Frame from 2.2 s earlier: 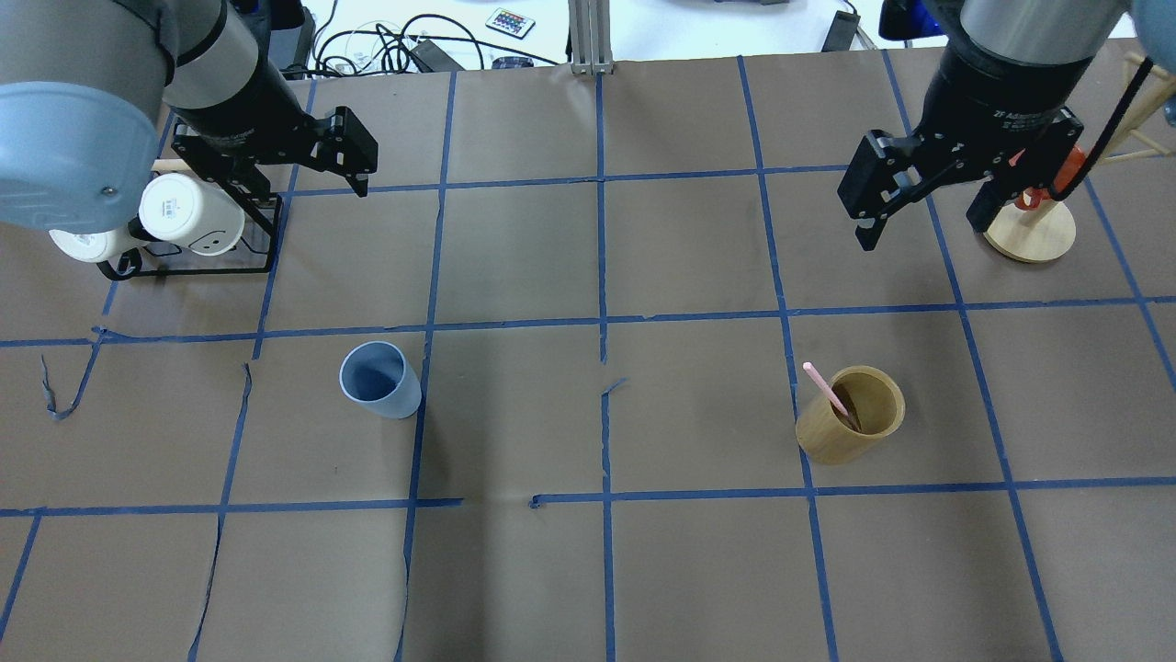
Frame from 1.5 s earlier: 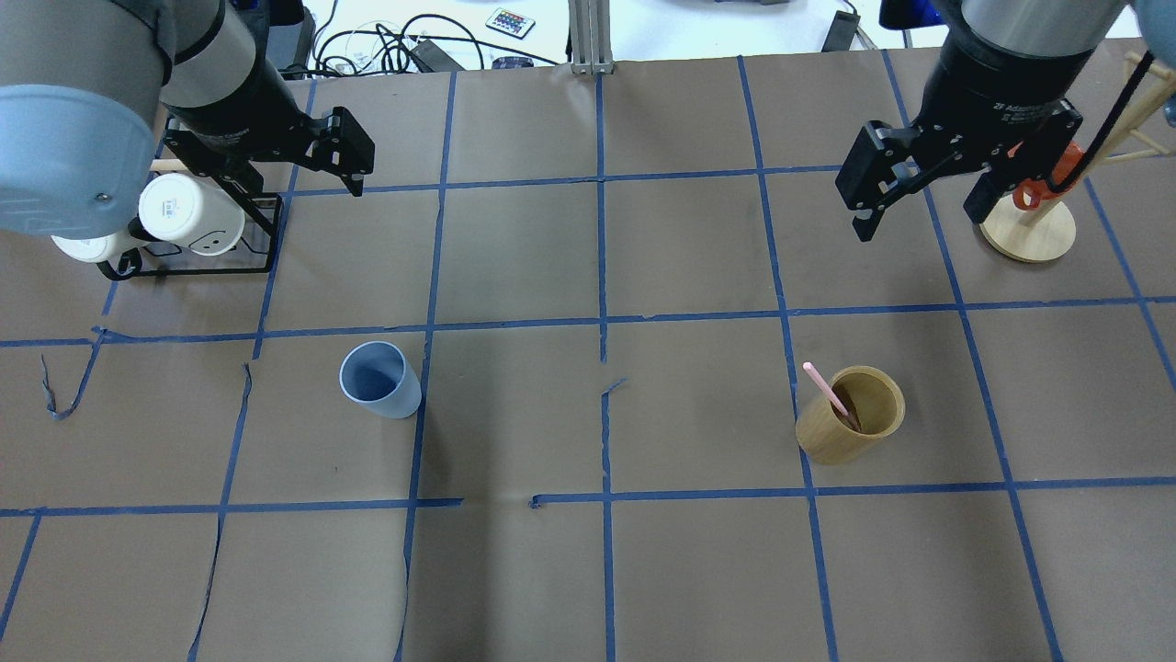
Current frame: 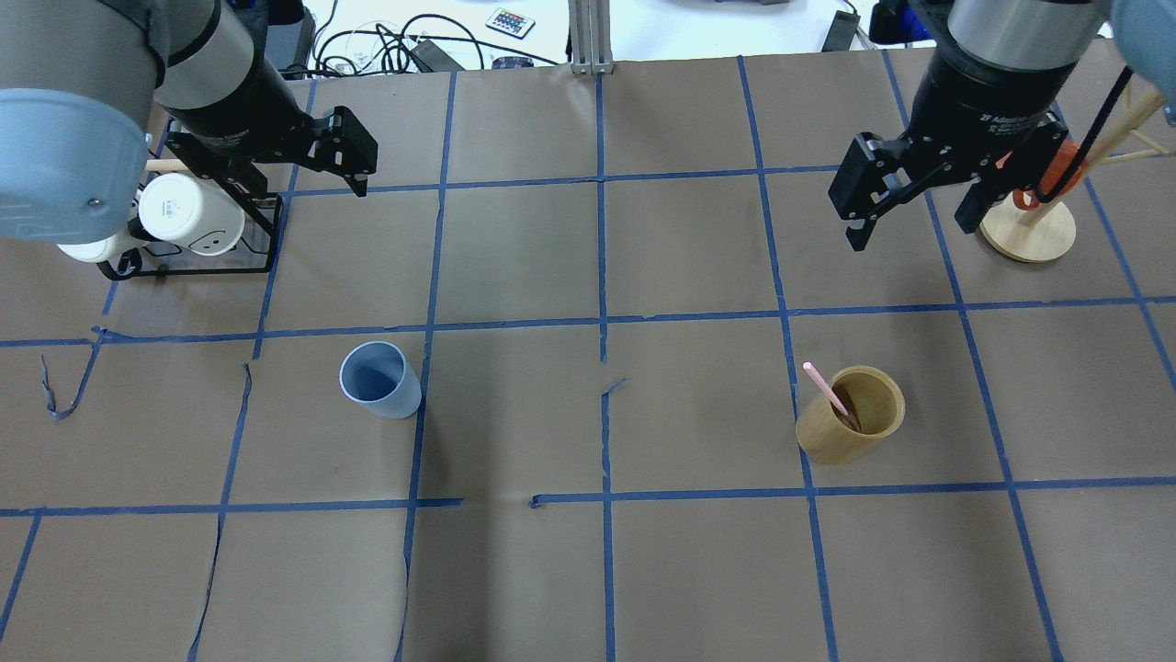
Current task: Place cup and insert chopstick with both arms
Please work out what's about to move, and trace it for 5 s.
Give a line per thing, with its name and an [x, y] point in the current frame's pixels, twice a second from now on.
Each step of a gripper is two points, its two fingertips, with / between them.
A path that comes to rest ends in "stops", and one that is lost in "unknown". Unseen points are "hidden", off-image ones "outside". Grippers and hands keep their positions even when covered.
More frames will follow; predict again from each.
robot's left gripper: [268, 191]/[359, 187] [266, 190]/[358, 186] [252, 196]/[344, 195] [223, 206]/[312, 207] [229, 240]/[317, 242] [220, 258]/[305, 258] [246, 272]/[326, 264] [275, 288]/[352, 278] [296, 321]/[370, 312] [301, 332]/[374, 325] [304, 362]/[376, 355]
robot's right gripper: [858, 243]/[958, 226] [859, 242]/[960, 225] [858, 245]/[958, 229] [849, 256]/[952, 254] [832, 264]/[933, 284] [807, 285]/[896, 323] [790, 325]/[869, 366] [798, 358]/[858, 395] [804, 375]/[824, 388] stops

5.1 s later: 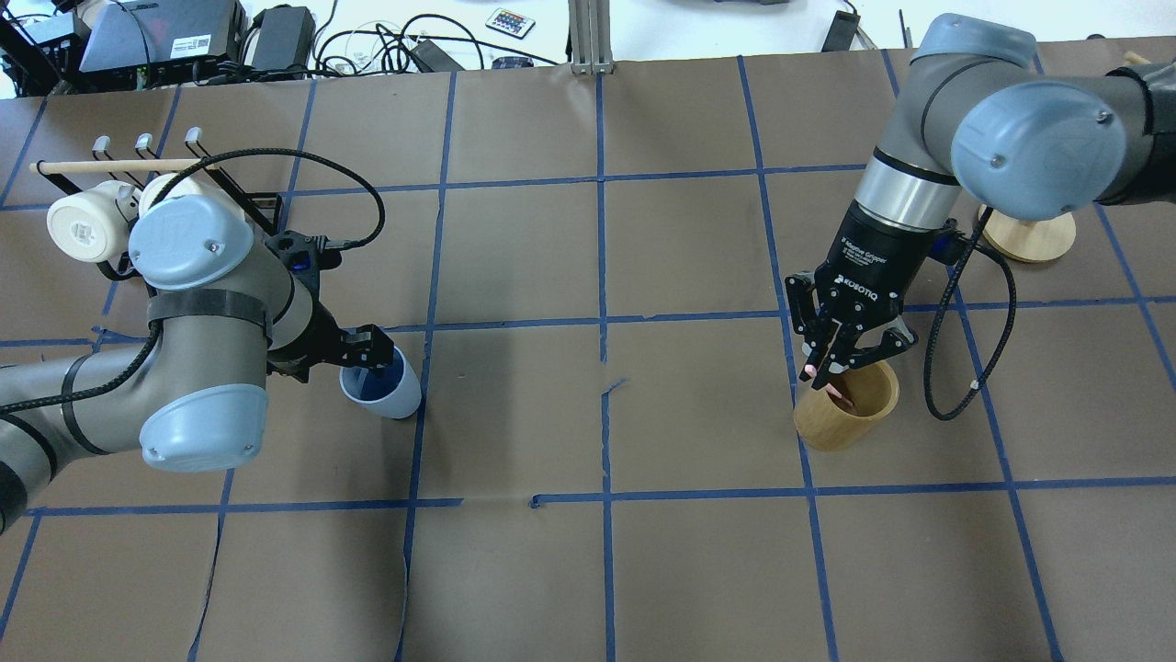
light blue cup: [380, 379] [386, 377] [424, 363] [483, 349] [541, 334] [586, 323] [593, 320] stops
pink chopstick: [832, 393] [839, 385] [853, 365] [820, 321] [788, 276] [762, 241] [752, 233] [731, 221] [683, 204] [639, 215] [624, 233]
robot's left gripper: [308, 373]/[379, 366] [337, 391]/[374, 387] [393, 371]/[397, 371] [488, 344]/[491, 342] [535, 343]/[538, 342] [562, 333]/[565, 332] [569, 327]/[584, 319] [481, 289]/[549, 267] [357, 248]/[434, 233] [305, 199]/[390, 187] [283, 190]/[371, 180]
robot's right gripper: [807, 376]/[821, 386] [817, 368]/[824, 373] [834, 346]/[841, 352] [812, 291]/[819, 297] [776, 242]/[782, 249] [745, 213]/[751, 221] [737, 206]/[742, 214] [731, 196]/[737, 204] [683, 171]/[687, 180] [635, 188]/[639, 196] [622, 207]/[626, 215]

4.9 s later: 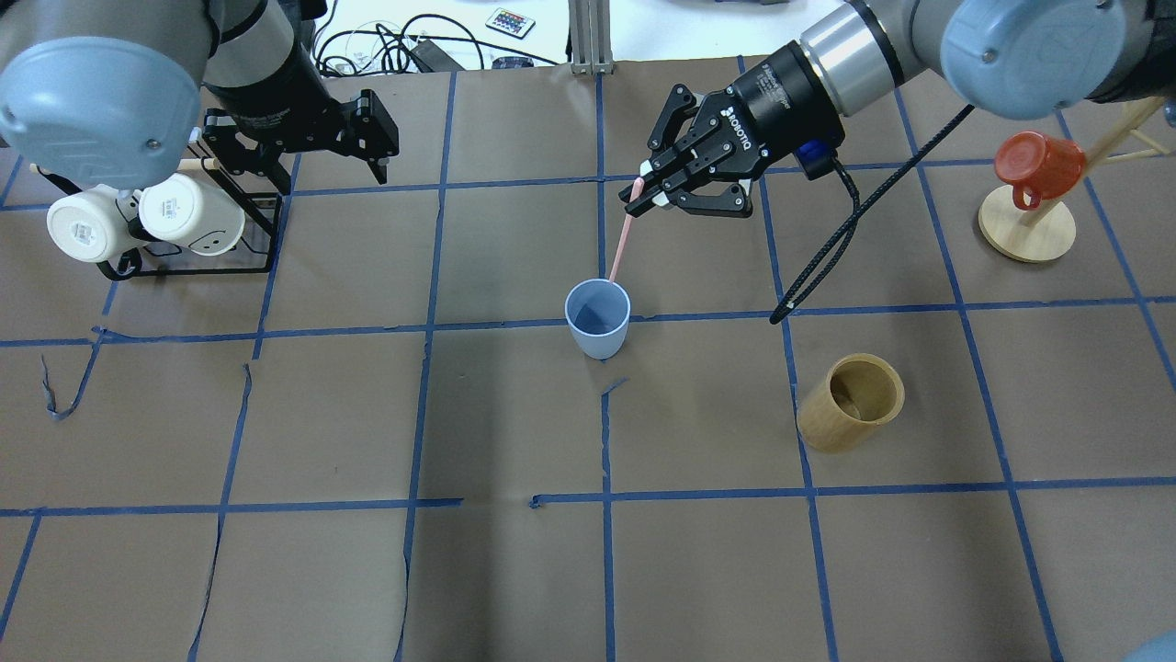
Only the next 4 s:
pink chopstick: [625, 230] [619, 241] [618, 259] [623, 285] [628, 312] stops
robot's left gripper: [291, 188]/[378, 176] [263, 197]/[352, 189] stops
robot's right gripper: [625, 203]/[628, 211] [620, 213]/[624, 221] [610, 211]/[613, 218] [611, 212]/[614, 221] [613, 175]/[637, 233] [664, 133]/[702, 208] [767, 171]/[849, 222] [856, 202]/[959, 209] [849, 203]/[946, 191]

